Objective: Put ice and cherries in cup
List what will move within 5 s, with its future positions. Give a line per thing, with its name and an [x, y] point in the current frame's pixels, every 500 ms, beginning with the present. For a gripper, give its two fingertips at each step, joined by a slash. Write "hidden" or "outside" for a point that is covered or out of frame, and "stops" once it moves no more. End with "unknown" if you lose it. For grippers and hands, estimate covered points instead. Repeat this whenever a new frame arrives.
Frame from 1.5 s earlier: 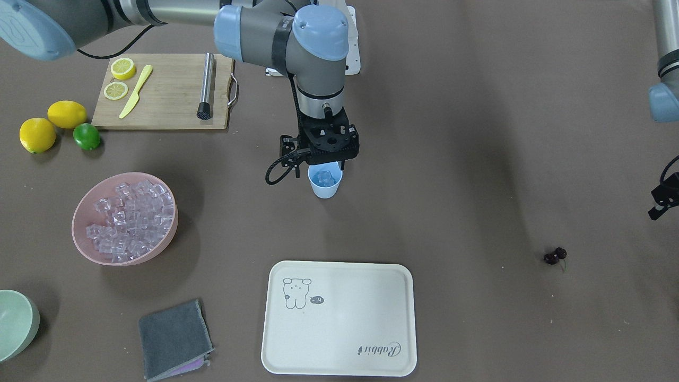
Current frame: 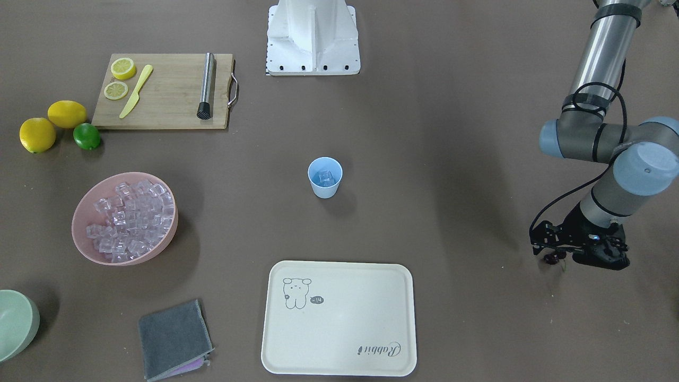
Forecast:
dark cherries: [555, 256] [556, 257] [557, 258] [504, 241] [439, 220] [374, 199] [338, 178] [322, 171] stops
right gripper: [541, 254]/[561, 260] [547, 255]/[561, 260] [553, 256]/[561, 261] [500, 238]/[508, 243] [435, 217]/[443, 222] [370, 197]/[379, 201] [334, 176]/[343, 180] [315, 166]/[332, 172] [313, 167]/[338, 175] outside outside

